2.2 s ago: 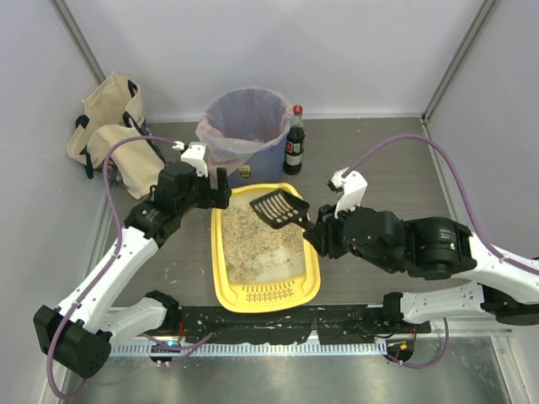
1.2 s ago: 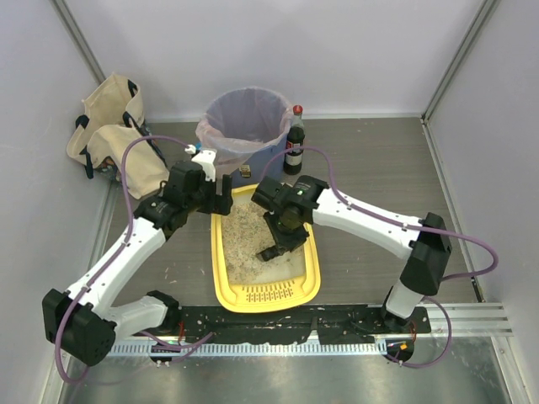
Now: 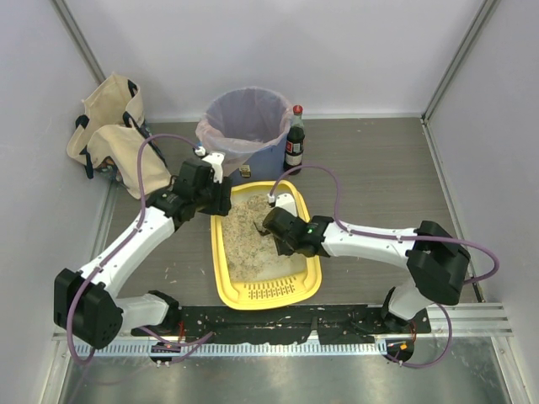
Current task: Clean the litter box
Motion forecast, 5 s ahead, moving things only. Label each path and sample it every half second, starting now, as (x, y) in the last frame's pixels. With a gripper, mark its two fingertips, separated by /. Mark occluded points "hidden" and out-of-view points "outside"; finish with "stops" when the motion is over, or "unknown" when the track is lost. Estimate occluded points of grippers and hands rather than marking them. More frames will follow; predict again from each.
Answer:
black slotted litter scoop: (268, 229) (262, 226) (257, 226) (256, 224) (257, 222) (255, 220) (250, 219) (256, 219) (259, 218) (269, 218) (272, 215)
beige litter clumps: (255, 221) (253, 219) (252, 216) (251, 214) (251, 214) (249, 212) (244, 212) (251, 213) (254, 212) (263, 212) (266, 208)
robot's right gripper: (281, 245)/(288, 242) (276, 247)/(282, 243) (269, 248)/(276, 245) (267, 247)/(274, 243) (267, 243)/(274, 241) (262, 236)/(269, 234) (258, 234)/(265, 232) (267, 237)/(274, 235) (270, 237)/(277, 235) (281, 238)/(288, 236) (285, 237)/(292, 234)

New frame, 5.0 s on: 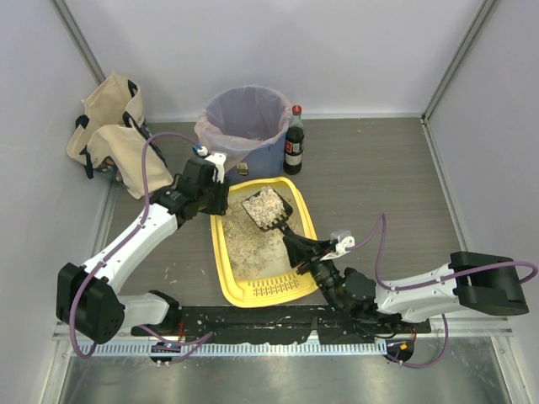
black slotted litter scoop: (272, 215) (273, 215) (275, 215) (275, 211) (273, 207) (272, 205) (270, 202) stops
beige litter clumps: (266, 208) (268, 209) (269, 207) (268, 204) (267, 201) (265, 198) (264, 196) (263, 195) (262, 197) (263, 199) (264, 202)
robot's right gripper: (285, 237)/(292, 234) (285, 239)/(292, 236) (286, 238)/(294, 234) (293, 228)/(299, 226) (287, 231)/(293, 228) (284, 226)/(290, 223) stops

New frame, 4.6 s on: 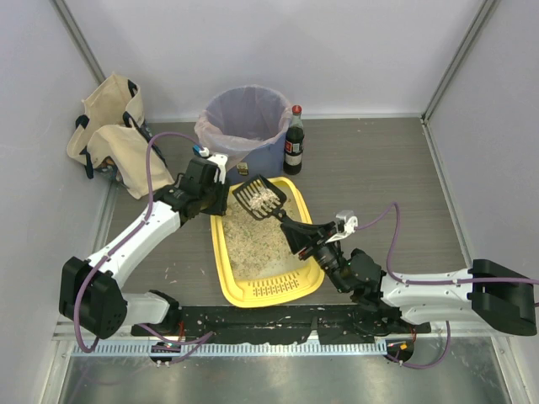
black slotted litter scoop: (265, 202) (267, 204) (268, 205) (267, 205) (268, 205) (271, 205) (278, 207) (277, 209) (269, 197) (271, 148) (275, 114)
beige litter clumps: (263, 199) (264, 203) (265, 205) (264, 205) (265, 204) (267, 204) (271, 206) (270, 208) (263, 196) (263, 147) (267, 113)
robot's left gripper: (215, 204)/(226, 207) (215, 204)/(226, 207) (215, 204)/(226, 207) (215, 204)/(226, 207) (215, 204)/(226, 207) (215, 203)/(226, 205) (211, 199)/(232, 203) (206, 191)/(235, 198) (185, 183)/(215, 184) (178, 182)/(209, 182) (182, 184)/(213, 185)
robot's right gripper: (282, 223)/(288, 220) (285, 223)/(290, 220) (287, 226)/(292, 223) (287, 226)/(292, 223) (287, 225)/(293, 222) (289, 224)/(295, 221) (298, 225)/(304, 222) (295, 235)/(301, 230) (286, 219)/(292, 214) (285, 176)/(292, 171) (290, 123)/(298, 118)

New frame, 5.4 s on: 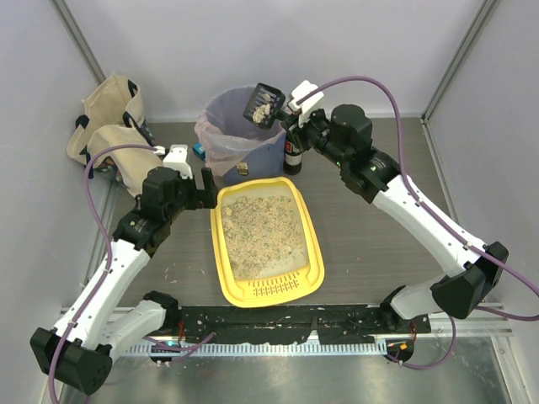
black slotted litter scoop: (269, 109) (266, 108) (257, 118) (265, 111) (277, 99) (301, 135) (302, 191) (288, 226) (273, 248) (257, 255) (250, 245)
beige litter clumps: (261, 113) (259, 114) (252, 124) hidden hidden hidden hidden hidden hidden hidden hidden
robot's left gripper: (186, 186)/(217, 188) (189, 187)/(220, 189) (189, 187)/(220, 189) (190, 187)/(221, 189) (190, 187)/(221, 189) (192, 188)/(222, 190) (203, 192)/(232, 194) (208, 203)/(233, 205) (212, 209)/(231, 211) (215, 210)/(228, 212) (215, 210)/(227, 212)
robot's right gripper: (282, 124)/(290, 117) (282, 121)/(287, 113) (269, 136)/(270, 128) (272, 139)/(271, 133) (285, 123)/(291, 115) (318, 162)/(326, 156) (327, 203)/(334, 199) (302, 232)/(308, 228) (281, 245)/(287, 241) (268, 260)/(275, 257) (260, 252)/(268, 250)

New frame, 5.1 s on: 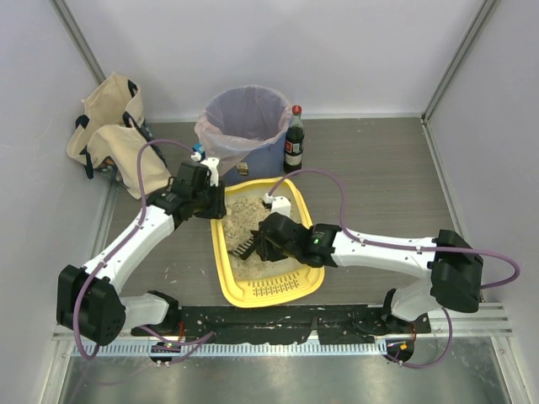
black slotted litter scoop: (249, 243) (245, 235) (244, 229) (244, 224) (251, 221) (263, 218) (259, 216) (254, 215) (252, 213) stops
beige litter clumps: (238, 223) (238, 223) (237, 220) (238, 216) (246, 212) (259, 209) (255, 208) (249, 208) stops
robot's right gripper: (260, 250)/(267, 249) (252, 253)/(260, 252) (252, 250)/(259, 249) (251, 244)/(258, 244) (255, 242)/(262, 242) (269, 239)/(276, 240) (266, 238)/(272, 238) (263, 232)/(268, 231) (260, 231)/(264, 232) (257, 227)/(259, 229) (266, 226)/(268, 228)

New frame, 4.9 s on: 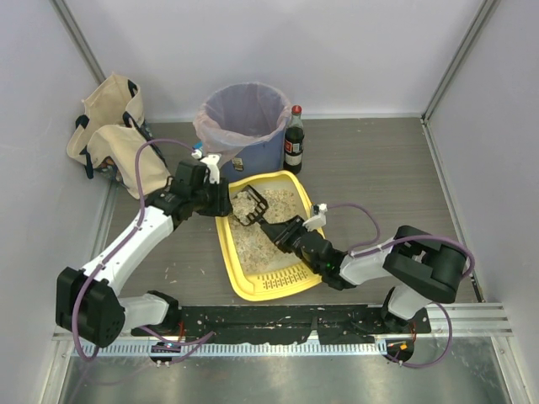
black slotted litter scoop: (252, 210) (260, 214) (270, 212) (280, 211) (284, 213) (286, 216) (286, 215) (280, 216) stops
beige litter clumps: (243, 205) (251, 209) (260, 207) (270, 205) (272, 206) (274, 209) (274, 208) (269, 211) stops
robot's left gripper: (219, 207)/(232, 208) (216, 204)/(237, 207) (216, 204)/(237, 206) (211, 202)/(236, 206) stops
robot's right gripper: (263, 226)/(266, 227) (271, 229)/(273, 231) (276, 226)/(278, 228) (292, 230)/(293, 232) (300, 239)/(301, 241) (301, 237)/(302, 240) (300, 235)/(300, 237) stops

